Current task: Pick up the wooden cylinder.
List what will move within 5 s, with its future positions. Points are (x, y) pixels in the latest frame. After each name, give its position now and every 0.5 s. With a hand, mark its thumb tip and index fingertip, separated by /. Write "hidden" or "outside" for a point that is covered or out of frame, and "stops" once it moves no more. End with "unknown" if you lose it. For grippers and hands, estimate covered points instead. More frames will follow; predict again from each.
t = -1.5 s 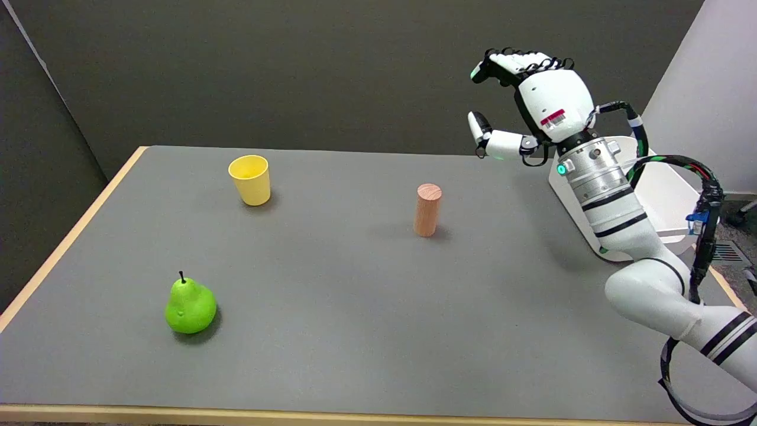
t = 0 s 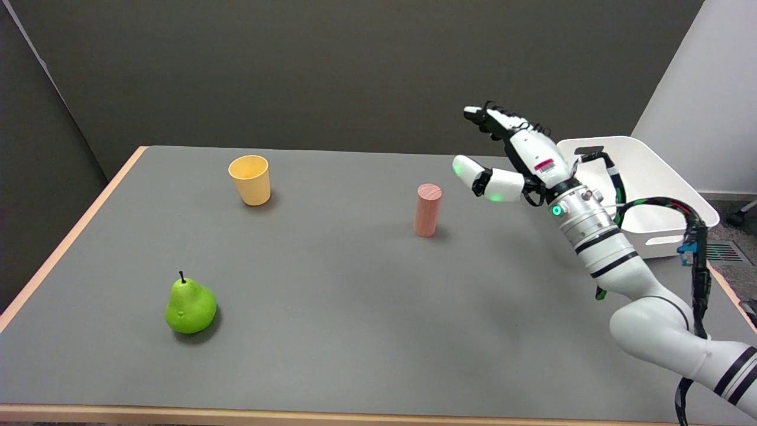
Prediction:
robot hand: (457, 160)/(465, 111) (464, 155)/(474, 122) (459, 160)/(466, 137) (442, 168)/(448, 151) (429, 176)/(433, 161) (419, 182)/(421, 169) (405, 194)/(408, 176) (397, 207)/(403, 180) (401, 213)/(401, 182) (401, 212)/(406, 186) (401, 210)/(410, 190)

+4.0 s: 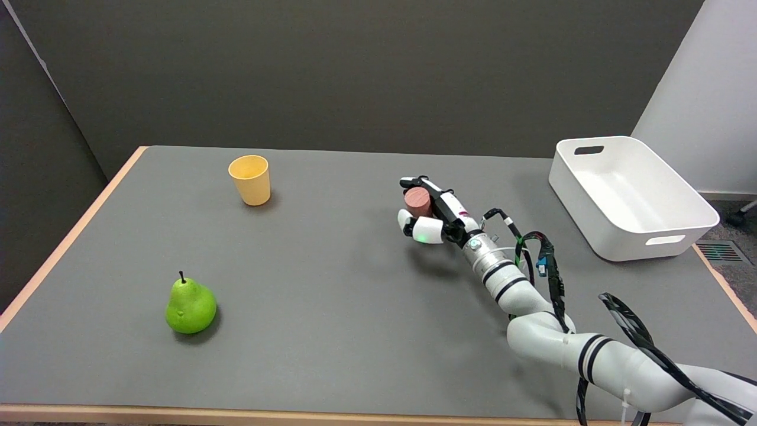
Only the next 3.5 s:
wooden cylinder: (421, 214) (423, 217) (425, 220) (428, 226) (428, 224) (428, 224) (429, 220) (437, 200)
robot hand: (401, 213)/(401, 182) (401, 212)/(406, 186) (401, 210)/(410, 190) (401, 209)/(414, 192) (405, 201)/(415, 193) (406, 201)/(415, 194) (412, 196)/(416, 189) (418, 176)/(421, 168)

